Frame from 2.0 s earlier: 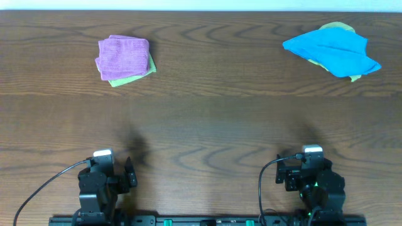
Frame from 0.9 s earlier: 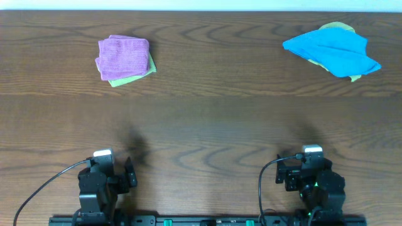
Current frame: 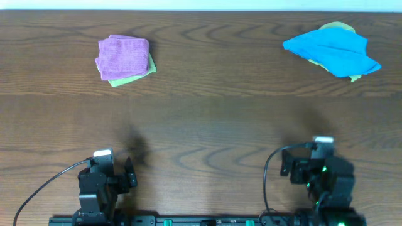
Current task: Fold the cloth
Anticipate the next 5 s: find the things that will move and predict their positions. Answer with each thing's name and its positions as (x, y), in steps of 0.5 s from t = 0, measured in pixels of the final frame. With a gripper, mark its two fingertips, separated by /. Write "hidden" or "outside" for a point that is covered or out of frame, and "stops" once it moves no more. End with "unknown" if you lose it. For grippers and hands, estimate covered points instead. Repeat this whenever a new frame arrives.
blue cloth: (334, 51) (334, 51) (334, 51) (334, 51) (334, 51) (334, 51) (334, 51) (334, 51) (334, 51) (334, 50) (326, 58)
robot's right gripper: (285, 148)/(318, 150) (311, 96)/(345, 105) (338, 66)/(370, 80) (344, 52)/(375, 65) (381, 61)/(399, 85) (369, 62)/(382, 83) (371, 66)/(376, 76) (373, 61)/(381, 76) (370, 72)/(372, 75) (380, 63)/(380, 63) (380, 55)/(380, 55)

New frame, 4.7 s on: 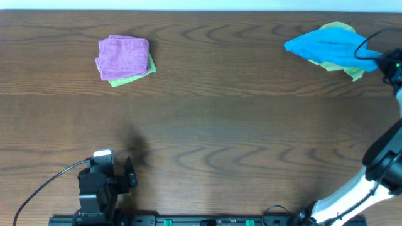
blue cloth: (335, 48) (321, 64) (306, 81) (288, 108) (270, 135) (230, 111) (245, 108) (249, 111) stops
robot's left gripper: (99, 162)/(129, 159) (99, 162)/(129, 159) (99, 162)/(129, 159) (99, 163)/(129, 159) (97, 163)/(128, 159) (97, 163)/(128, 159) (97, 163)/(128, 159) (111, 155)/(140, 156) (121, 144)/(149, 142) (124, 130)/(151, 123) (131, 135)/(156, 127)
robot's right gripper: (386, 57)/(386, 57) (368, 50)/(368, 50) (330, 56)/(330, 56) (322, 110)/(322, 110) (288, 108)/(288, 108) (219, 75)/(219, 75) (295, 55)/(328, 58) (275, 77)/(308, 78) (253, 100)/(279, 95) (227, 115)/(249, 103) (227, 116)/(244, 105)

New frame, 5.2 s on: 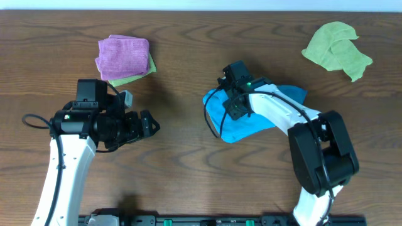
blue cloth: (249, 110) (248, 108) (227, 88) (219, 80) (219, 80) (219, 80) (219, 80) (219, 80) (227, 83) (237, 87) (247, 90)
robot's left gripper: (134, 135)/(158, 127) (134, 135)/(158, 126) (134, 131)/(158, 122) (134, 125)/(158, 117) (134, 126)/(158, 115) (135, 127)/(158, 115) (134, 127)/(158, 115) (135, 128)/(157, 115) (135, 128)/(157, 115) (136, 129)/(156, 112) (147, 128)/(168, 111)
robot's right gripper: (233, 110)/(241, 105) (233, 85)/(233, 85) (204, 40)/(210, 36) (203, 58)/(230, 44) (231, 74)/(260, 78) (230, 100)/(256, 108) (232, 109)/(255, 120) (232, 108)/(249, 118) (241, 115)/(243, 116) (253, 90)/(253, 90) (283, 77)/(283, 77)

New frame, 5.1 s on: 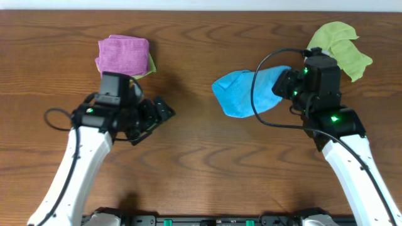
blue cloth: (249, 91) (246, 79) (242, 68) (235, 67) (225, 71) (218, 75) (217, 78) stops
robot's left gripper: (153, 129)/(174, 113) (168, 120)/(188, 104) (168, 120)/(188, 104) (168, 118)/(187, 101) (141, 119)/(160, 100) (129, 120)/(147, 101) (125, 120)/(145, 101) (131, 108)/(151, 92) (155, 106)/(174, 91) (166, 100)/(180, 89) (170, 97)/(183, 88)
robot's right gripper: (283, 71)/(283, 71) (264, 39)/(264, 39) (229, 16)/(229, 16) (216, 37)/(216, 37) (187, 70)/(187, 70) (158, 99)/(172, 87) (162, 98)/(180, 84) (213, 72)/(236, 68) (241, 83)/(259, 86) (239, 85)/(257, 89) (239, 85)/(257, 89)

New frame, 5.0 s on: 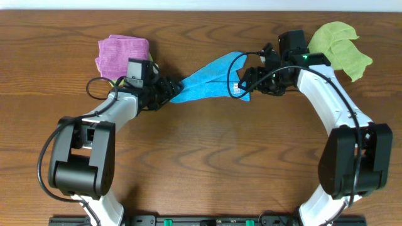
blue cloth: (217, 81) (217, 81) (217, 81) (216, 81) (216, 81) (215, 81) (215, 81) (215, 77) (215, 73) (215, 69) (214, 67)
robot's left gripper: (170, 97)/(183, 88) (169, 100)/(180, 93) (176, 97)/(177, 97) (172, 96)/(172, 96) (173, 96)/(173, 96) (173, 96)/(173, 96) (173, 96)/(173, 96) (173, 96)/(173, 96) (174, 96)/(174, 96) (173, 78)/(173, 78) (164, 62)/(164, 62)
robot's right gripper: (239, 85)/(257, 89) (242, 85)/(259, 90) (241, 85)/(259, 90) (239, 89)/(257, 93) (233, 81)/(249, 86) (234, 84)/(249, 90) (229, 83)/(244, 89) (228, 85)/(242, 91) (235, 87)/(235, 87) (241, 70)/(241, 70) (254, 65)/(254, 65)

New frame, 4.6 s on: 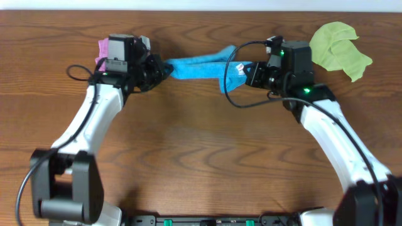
blue cloth: (215, 68) (214, 67) (214, 66) (216, 44) (216, 53) (217, 69) (219, 85) (222, 101) (224, 110) stops
robot's left gripper: (171, 69)/(171, 68) (163, 61)/(163, 61) (169, 43)/(169, 43) (173, 13)/(173, 12) (175, 58)/(176, 57) (174, 88)/(174, 87) (174, 111)/(175, 110) (170, 134)/(171, 134) (173, 135)/(174, 135) (176, 147)/(190, 139) (183, 147)/(195, 138)
robot's right gripper: (245, 68)/(245, 68) (256, 63)/(256, 63) (259, 46)/(259, 46) (266, 15)/(266, 15) (262, 55)/(262, 55) (262, 78)/(262, 78) (264, 109)/(264, 109) (263, 133)/(263, 133) (262, 136)/(262, 136) (262, 133)/(262, 133) (262, 131)/(262, 131)

